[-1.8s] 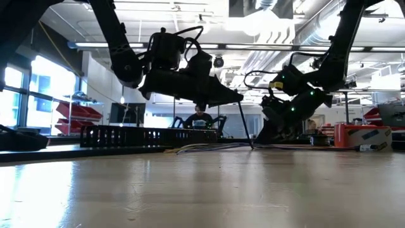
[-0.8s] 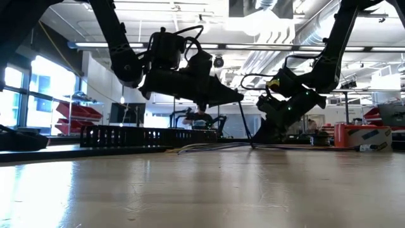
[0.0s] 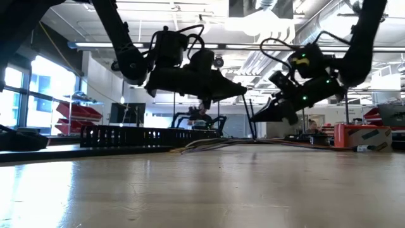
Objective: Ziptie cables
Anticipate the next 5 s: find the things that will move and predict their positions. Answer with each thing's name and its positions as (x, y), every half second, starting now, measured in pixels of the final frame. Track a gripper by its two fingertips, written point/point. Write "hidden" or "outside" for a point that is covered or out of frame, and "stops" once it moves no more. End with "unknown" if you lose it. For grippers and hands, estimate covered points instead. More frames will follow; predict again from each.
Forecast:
black zip tie: (251, 118) (253, 118) (254, 117) (255, 117) (254, 117) (254, 117) (254, 117) (254, 116) (252, 115) (255, 126) (258, 131)
robot's left gripper: (247, 92)/(247, 92) (260, 100)/(260, 100) (260, 99)/(260, 99) (260, 99)/(260, 99) (260, 98)/(260, 98) (260, 98)/(260, 98) (261, 98)/(261, 98) (261, 98)/(261, 98) (258, 100)/(258, 100) (260, 112)/(260, 112) (266, 118)/(266, 118)
robot's right gripper: (251, 121)/(251, 121) (249, 120)/(249, 120) (251, 109)/(251, 109) (251, 113)/(251, 113) (247, 109)/(247, 109) (247, 110)/(247, 110) (249, 109)/(249, 109) (248, 108)/(248, 108) (247, 103)/(247, 103) (249, 109)/(249, 108) (269, 121)/(265, 111)

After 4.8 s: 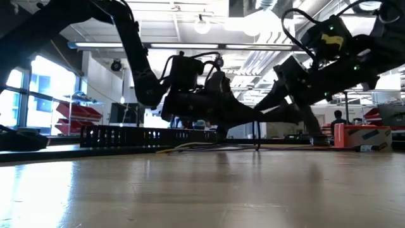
black zip tie: (256, 130) (260, 134) (264, 136) (265, 136) (263, 134) (258, 130) stops
robot's left gripper: (262, 117)/(262, 117) (267, 125)/(267, 125) (277, 134)/(277, 134) (276, 135)/(276, 135) (277, 135)/(277, 135) (272, 128)/(273, 123) (273, 129)/(274, 126) (277, 138)/(277, 138) stops
robot's right gripper: (257, 119)/(254, 111) (281, 111)/(280, 115) (274, 131)/(279, 132) (272, 126)/(275, 126) (275, 128)/(275, 128) (277, 126)/(277, 126) (280, 127)/(280, 127) (285, 111)/(288, 117) (276, 103)/(281, 117) (277, 114)/(281, 123) (277, 119)/(277, 119)

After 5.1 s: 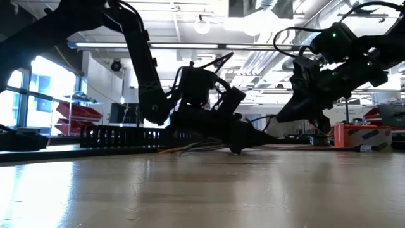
robot's left gripper: (276, 141)/(276, 141) (276, 132)/(280, 133) (276, 141)/(281, 141) (274, 138)/(278, 138) (278, 112)/(279, 111) (278, 108)/(279, 110) (278, 118)/(277, 119) (278, 119)/(278, 119) (274, 120)/(274, 120) stops
robot's right gripper: (277, 120)/(277, 120) (282, 127)/(282, 127) (287, 131)/(287, 131) (288, 134)/(288, 134) (284, 128)/(284, 128) (284, 127)/(284, 127) (281, 124)/(281, 124) (281, 125)/(281, 125) (292, 134)/(292, 134) (284, 122)/(283, 121) (275, 123)/(275, 122)

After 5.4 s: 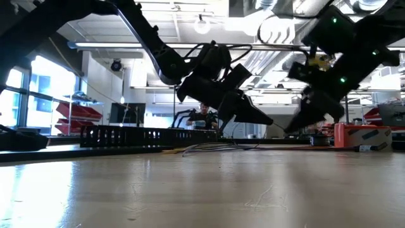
black zip tie: (252, 132) (258, 132) (258, 132) (259, 132) (263, 132) (266, 131) (266, 131) (268, 132) (271, 132) (273, 131) (275, 130)
robot's right gripper: (286, 132)/(286, 132) (323, 142)/(323, 142) (281, 124)/(280, 122) (276, 124)/(276, 124) (323, 153)/(323, 153) (314, 119)/(313, 119) (277, 129)/(276, 126) (273, 129)/(273, 129) (313, 155)/(313, 155) (358, 142)/(357, 141) (277, 128)/(277, 124)

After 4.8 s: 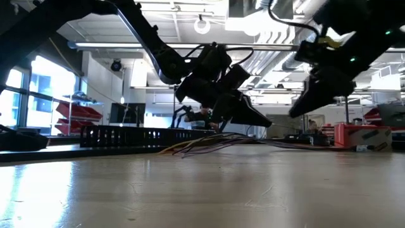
black zip tie: (275, 130) (275, 130) (276, 130) (282, 131) (285, 130) (285, 131) (288, 133) (293, 136) stops
robot's left gripper: (270, 124)/(270, 124) (271, 123)/(271, 123) (270, 125)/(270, 125) (268, 126)/(268, 126) (267, 127)/(267, 127) (270, 126)/(270, 126) (270, 126)/(270, 126) (268, 127)/(268, 127) (265, 129)/(265, 129) stops
robot's right gripper: (291, 116)/(291, 114) (271, 129)/(271, 127) (280, 135)/(280, 135) (327, 155)/(327, 155) (302, 136)/(302, 133) (270, 138)/(271, 135) (272, 130)/(272, 129) (304, 145)/(304, 145) (330, 154)/(330, 154) (287, 119)/(289, 118) (267, 137)/(268, 134)

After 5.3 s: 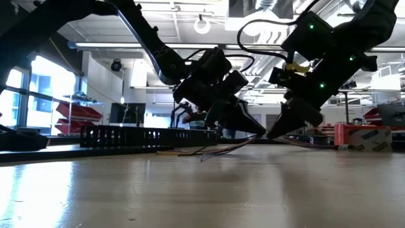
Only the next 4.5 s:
black zip tie: (295, 136) (313, 145) (305, 141) stops
bundle of colored wires: (263, 141) (273, 151) (267, 148) stops
black slotted cable duct: (149, 137) (149, 137) (149, 137) (149, 137) (149, 137) (147, 137) (176, 137) (182, 136) (183, 137) (186, 137)
robot's left gripper: (264, 132)/(264, 132) (261, 135)/(261, 135) (264, 133)/(264, 133) (247, 121)/(247, 121) (188, 121)/(191, 121) (170, 139)/(175, 139) (187, 141)/(188, 141) (192, 138)/(193, 138) (199, 133)/(199, 133) (212, 121)/(212, 120)
robot's right gripper: (269, 138)/(269, 138) (295, 150)/(295, 150) (283, 144)/(283, 144) (282, 132)/(278, 127) (266, 117)/(260, 115) (266, 111)/(258, 111) (278, 80)/(272, 84) (320, 132)/(320, 130) (322, 142)/(326, 138) (331, 157)/(333, 156)

